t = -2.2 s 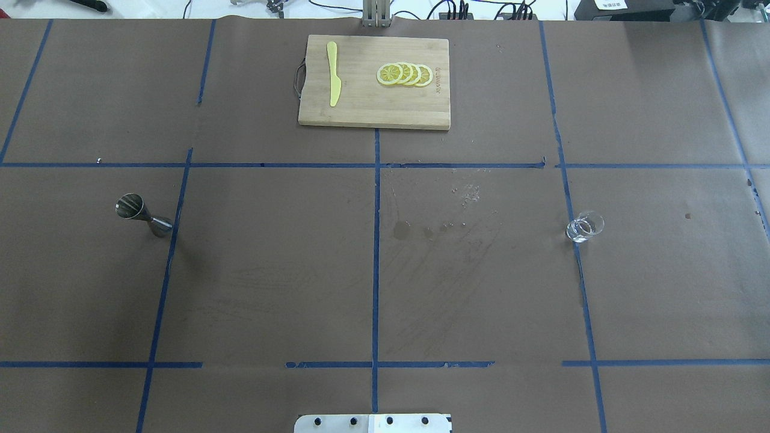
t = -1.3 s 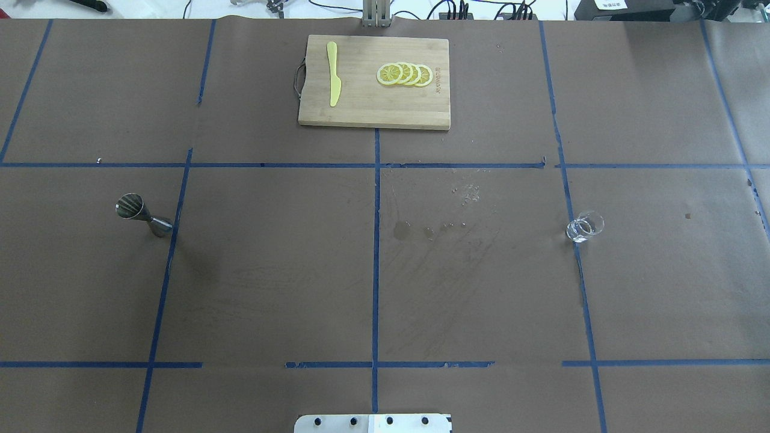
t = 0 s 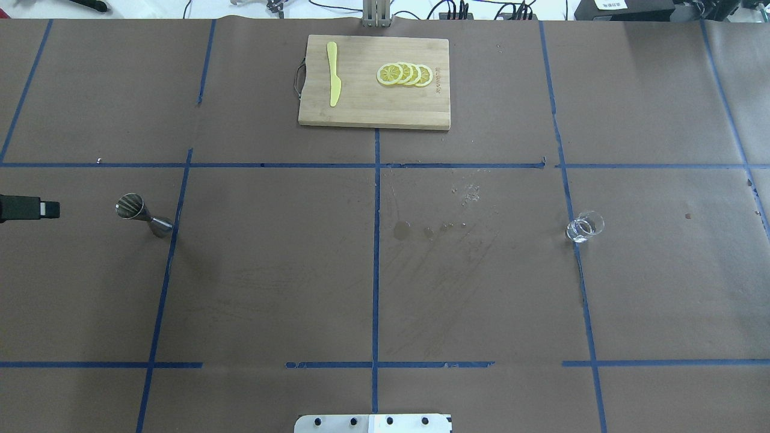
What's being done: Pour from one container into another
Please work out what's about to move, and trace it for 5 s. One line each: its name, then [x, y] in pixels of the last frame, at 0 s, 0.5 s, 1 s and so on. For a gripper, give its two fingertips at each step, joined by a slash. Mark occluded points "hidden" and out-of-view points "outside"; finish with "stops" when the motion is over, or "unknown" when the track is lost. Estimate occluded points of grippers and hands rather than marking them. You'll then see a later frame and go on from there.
robot's left gripper: [4, 211]/[55, 210] [52, 240]/[106, 237] [83, 262]/[138, 257] [120, 249]/[171, 242] [114, 236]/[164, 228] [126, 232]/[171, 223] [127, 224]/[171, 216] [137, 222]/[179, 214] [132, 213]/[172, 205] [131, 210]/[167, 203] [134, 210]/[162, 204]

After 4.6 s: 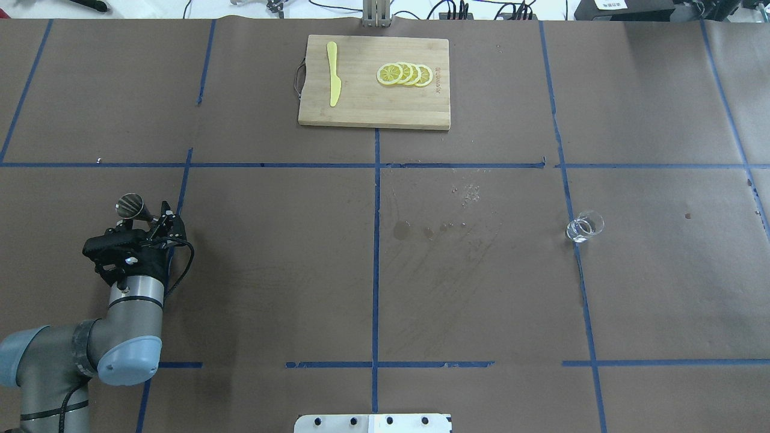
steel jigger: [144, 215] [144, 215] [139, 212] [137, 199] [149, 184] [173, 180] [198, 176] [220, 177] [256, 175] [268, 169] [278, 165]
robot's left gripper: [132, 210]/[166, 203] [135, 210]/[162, 204] [140, 205]/[151, 203] [140, 191]/[151, 189] [151, 176]/[163, 175] [164, 173]/[176, 172] [203, 171]/[215, 172] [230, 165]/[242, 168] [266, 170]/[278, 175] [282, 160]/[293, 165] [281, 157]/[292, 162]
robot's right gripper: outside outside outside [751, 148]/outside [693, 179]/[744, 190] [671, 196]/[722, 202] [653, 199]/[704, 203] [629, 205]/[681, 207] [613, 208]/[664, 207] [601, 223]/[653, 222] [598, 231]/[647, 228]

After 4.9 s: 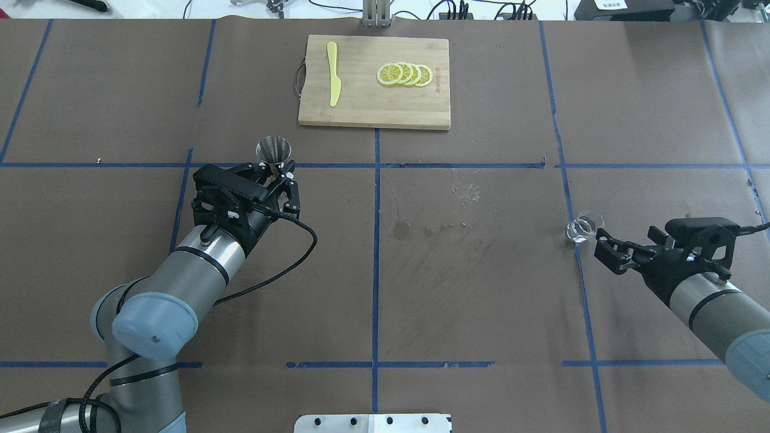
robot's right gripper: [599, 229]/[647, 227] [590, 236]/[638, 232] [573, 235]/[619, 231] [566, 235]/[612, 231] [563, 236]/[608, 231] [564, 226]/[610, 223] [556, 219]/[600, 216] [558, 218]/[602, 215] [556, 218]/[600, 215] stops

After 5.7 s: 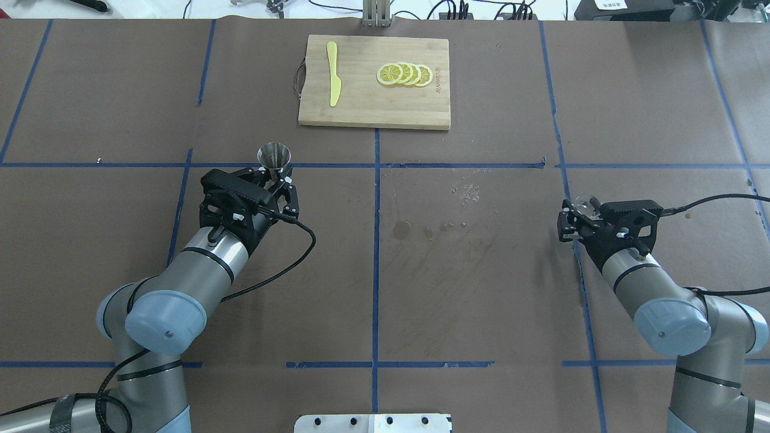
steel jigger: [279, 170] [310, 174] [339, 177] [363, 180] [385, 182] [390, 185] [399, 190] [417, 196] [434, 201] [437, 203] [440, 203]
small clear glass cup: [586, 210] [577, 196] [566, 185] [550, 180] [533, 175] [517, 167] [512, 161] [499, 153] [487, 152] [482, 155] [475, 154]
robot's left gripper: [279, 162]/[290, 166] [308, 163]/[319, 168] [342, 175]/[352, 180] [372, 180]/[382, 185] [384, 179]/[394, 184] [389, 182]/[398, 187] [404, 188]/[414, 193] [421, 196]/[431, 201] [432, 201]/[442, 207] [437, 203]/[447, 208] [440, 204]/[450, 210]
robot's right gripper: [565, 199]/[589, 197] [555, 183]/[579, 181] [542, 180]/[568, 171] [529, 179]/[554, 167] [507, 172]/[532, 157] [491, 165]/[516, 148] [486, 160]/[511, 143] [474, 149]/[500, 132] [468, 151]/[493, 132] [465, 157]/[489, 137] [460, 155]/[483, 134]

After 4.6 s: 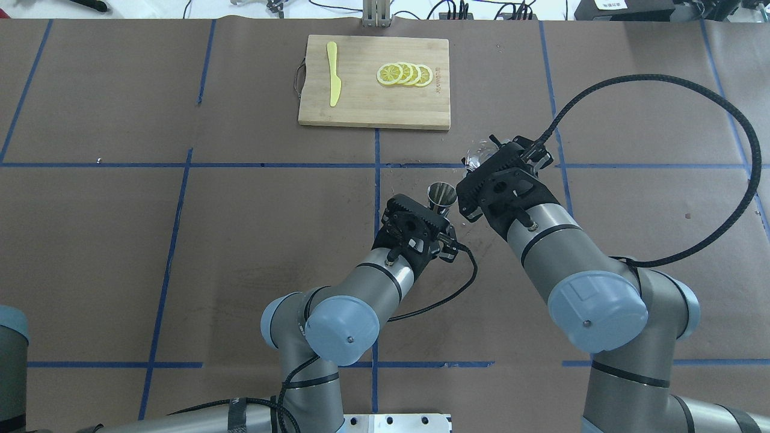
robot's right gripper: [465, 157]/[489, 137] [457, 155]/[479, 133] [454, 152]/[475, 130] [459, 152]/[479, 129] [457, 161]/[476, 137] [460, 162]/[477, 138] [463, 160]/[480, 136] [464, 158]/[480, 134] [464, 157]/[478, 131] [465, 154]/[477, 128] [468, 150]/[480, 124]

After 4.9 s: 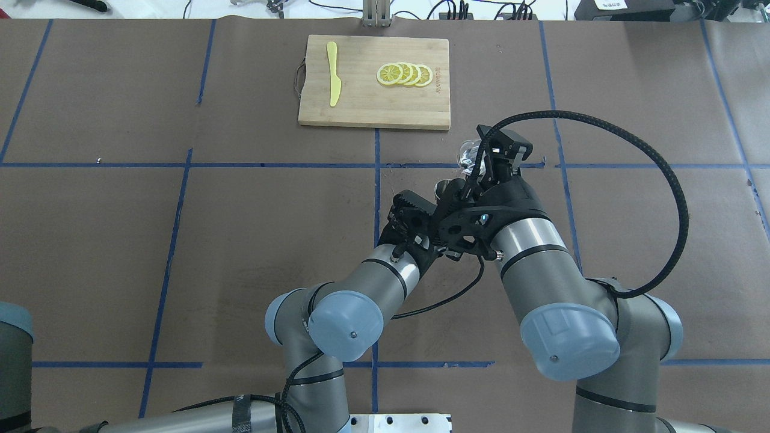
steel jigger: [444, 202] [444, 202] [444, 202] hidden hidden hidden [443, 192] [439, 188] [435, 185] [429, 180] [423, 177]
small clear glass cup: [475, 155] [476, 155] [476, 156] [471, 156] [469, 154] [471, 153] [475, 147] [483, 136] [491, 124] [501, 119] [509, 115]
robot's left gripper: [445, 202]/[455, 208] [445, 203]/[455, 209] [445, 203]/[455, 209] [445, 203]/[455, 209] [446, 203]/[456, 209] [447, 198]/[457, 204] [445, 193]/[455, 199] [444, 190]/[454, 196] [439, 185]/[449, 191] [433, 181]/[443, 187] [418, 174]/[427, 179]
robot's right gripper: [467, 151]/[480, 125] [468, 150]/[480, 124] [468, 149]/[479, 123] [462, 149]/[472, 123] [459, 148]/[470, 122] [461, 146]/[473, 121] [462, 145]/[478, 120] [462, 142]/[480, 117] [477, 120]/[498, 95] [486, 110]/[513, 89] [491, 106]/[524, 93]

